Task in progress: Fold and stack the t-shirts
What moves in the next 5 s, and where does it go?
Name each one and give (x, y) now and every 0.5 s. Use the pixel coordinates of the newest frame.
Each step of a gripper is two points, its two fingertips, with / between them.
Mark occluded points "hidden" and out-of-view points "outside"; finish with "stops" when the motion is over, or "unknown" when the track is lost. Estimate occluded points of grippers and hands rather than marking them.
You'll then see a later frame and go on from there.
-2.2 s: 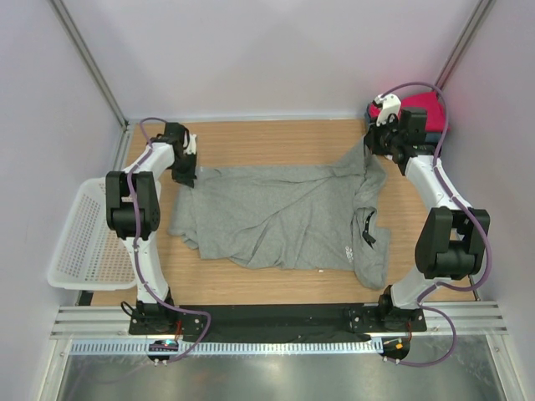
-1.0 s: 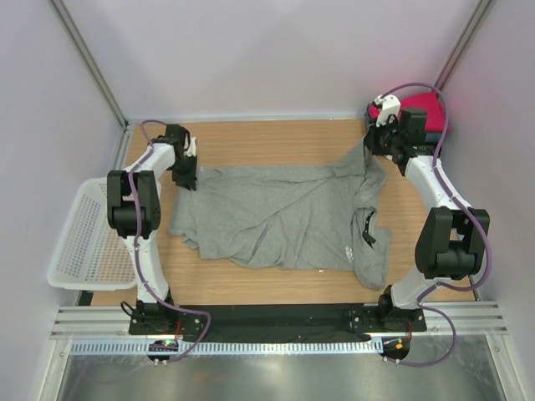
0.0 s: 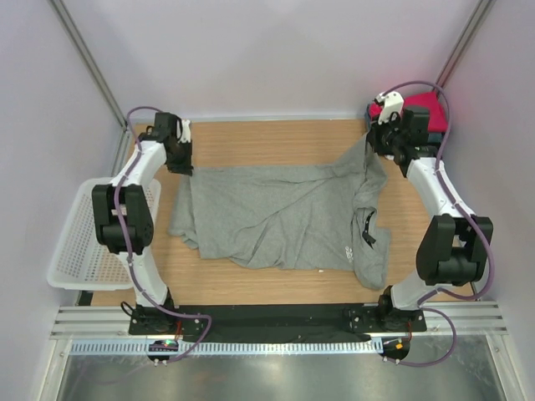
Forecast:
grey t-shirt: (286, 213) (294, 194) (307, 186) (337, 199) (300, 213) (284, 198) (298, 158) (324, 142) (331, 214) (290, 189) (280, 211)
robot's left gripper: (192, 173)/(192, 173) (172, 124)/(172, 124) (142, 122)/(142, 122) (87, 95)/(87, 95) (57, 72)/(57, 72) (145, 91)/(145, 91) (143, 82)/(143, 82) (93, 107)/(94, 107) (52, 91)/(52, 91) (133, 78)/(133, 78) (172, 128)/(172, 128)
robot's right gripper: (368, 136)/(368, 136) (420, 92)/(420, 92) (492, 88)/(493, 88) outside outside (458, 62)/(458, 62) (459, 53)/(459, 53) outside outside (481, 8)/(482, 8) (376, 105)/(376, 105)

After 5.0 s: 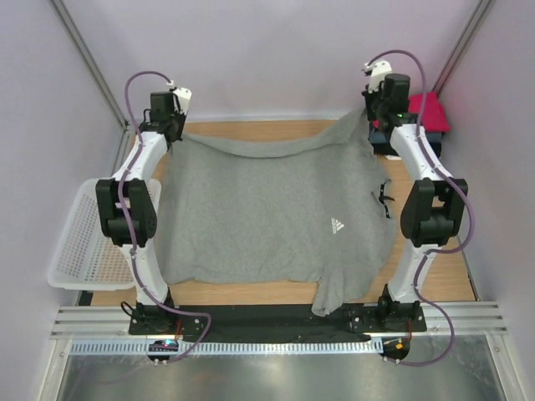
grey t-shirt: (279, 212) (278, 209) (278, 208) (278, 211) (278, 219) (278, 223) stops
robot's left gripper: (173, 130)/(173, 130) (175, 132)/(175, 132) (176, 131)/(176, 131) (167, 133)/(167, 133) (169, 153)/(169, 153) (167, 160)/(167, 160) (168, 173)/(168, 173) (167, 183)/(170, 184) (170, 181)/(182, 183) (193, 197)/(205, 200) (196, 206)/(207, 209)
robot's right gripper: (372, 105)/(372, 105) (363, 109)/(363, 109) (367, 104)/(368, 104) (381, 122)/(381, 122) (382, 144)/(382, 144) (381, 157)/(381, 157) (377, 174)/(377, 174) (375, 177)/(375, 177) (372, 180)/(386, 176) (356, 187)/(368, 182) (343, 209)/(354, 204)

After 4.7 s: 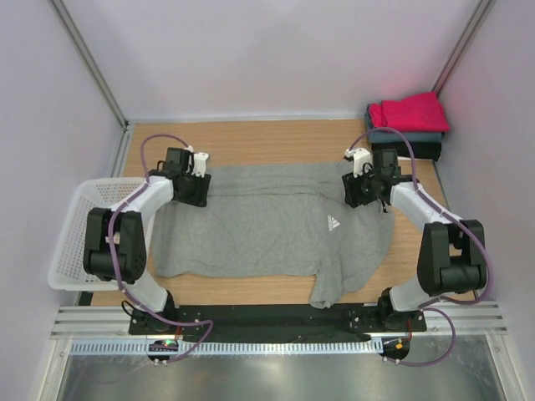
grey t-shirt: (278, 224) (278, 224) (278, 224) (278, 224) (278, 224) (278, 224) (278, 224) (278, 222) (276, 209) (276, 201) (276, 201)
robot's left gripper: (195, 201)/(206, 204) (197, 206)/(208, 209) (197, 208)/(208, 211) (197, 208)/(207, 211) (197, 208)/(207, 211) (196, 208)/(206, 210) (192, 175)/(203, 178) (191, 177)/(202, 180) (192, 164)/(202, 167) (185, 155)/(204, 159) (169, 156)/(195, 162)
robot's right gripper: (347, 201)/(358, 196) (343, 209)/(353, 204) (347, 205)/(348, 204) (347, 196)/(347, 196) (341, 205)/(346, 203) (338, 212)/(343, 209) (333, 184)/(339, 180) (335, 180)/(342, 178) (333, 166)/(340, 164) (339, 162)/(347, 160) (359, 201)/(368, 192)

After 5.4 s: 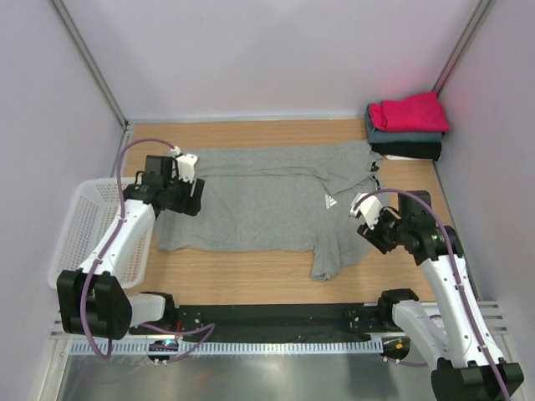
robot's left gripper: (181, 202)/(200, 208) (184, 217)/(200, 222) (166, 230)/(180, 237) (156, 236)/(170, 248) (157, 239)/(168, 251) (159, 241)/(168, 253) (159, 248)/(161, 250) (161, 237)/(161, 237) (162, 234)/(162, 234) stops
robot's right gripper: (368, 240)/(375, 228) (362, 263)/(366, 251) (358, 258)/(361, 245) (356, 254)/(360, 241) (356, 252)/(360, 239) (355, 250)/(359, 237) (354, 249)/(359, 237) (354, 246)/(359, 234) (354, 244)/(359, 233) (358, 263)/(361, 247) (355, 263)/(359, 247)

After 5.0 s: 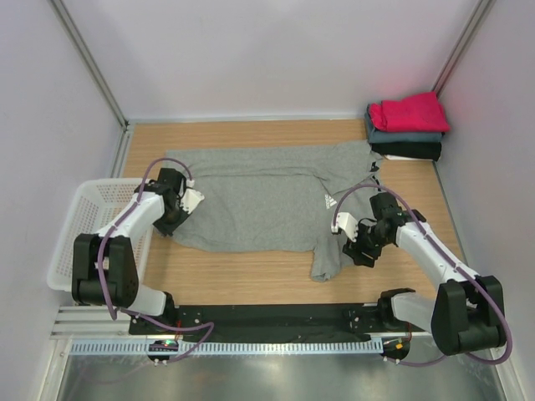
robot's left gripper: (166, 234)/(166, 234) (167, 235)/(167, 235) (167, 235)/(167, 235) (167, 221)/(168, 222) (168, 220)/(168, 220) (168, 224)/(168, 224) stops
robot's right gripper: (355, 263)/(358, 247) (353, 265)/(357, 248) (352, 256)/(354, 249) (357, 231)/(358, 227) (355, 263)/(358, 247) (350, 279)/(350, 266) (344, 273)/(344, 263) (341, 268)/(341, 259) (341, 271)/(340, 265) (338, 269)/(337, 263) (336, 266)/(336, 266)

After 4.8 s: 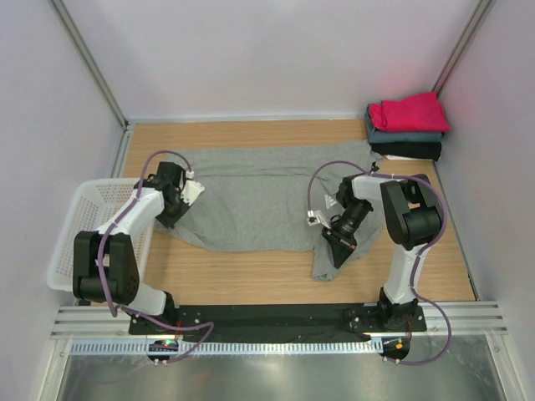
grey t-shirt: (278, 200) (278, 200) (278, 197) (277, 190) (277, 183) (276, 179) (275, 174) stops
robot's left gripper: (168, 225)/(168, 225) (168, 224)/(168, 224) (167, 213)/(167, 213) (169, 196)/(169, 196) (169, 179)/(169, 179) (165, 166)/(165, 166) (166, 150)/(166, 150) (159, 154)/(172, 158) (172, 180)/(187, 185) (174, 190)/(189, 195) (169, 186)/(185, 191)
robot's right gripper: (336, 267)/(336, 266) (340, 253)/(340, 253) (344, 230)/(344, 230) (348, 201)/(348, 201) (344, 181)/(344, 181) (349, 164)/(349, 164) (345, 149)/(345, 149) (347, 158)/(357, 153) (371, 185)/(380, 183) (358, 183)/(364, 182) (355, 187)/(359, 187)

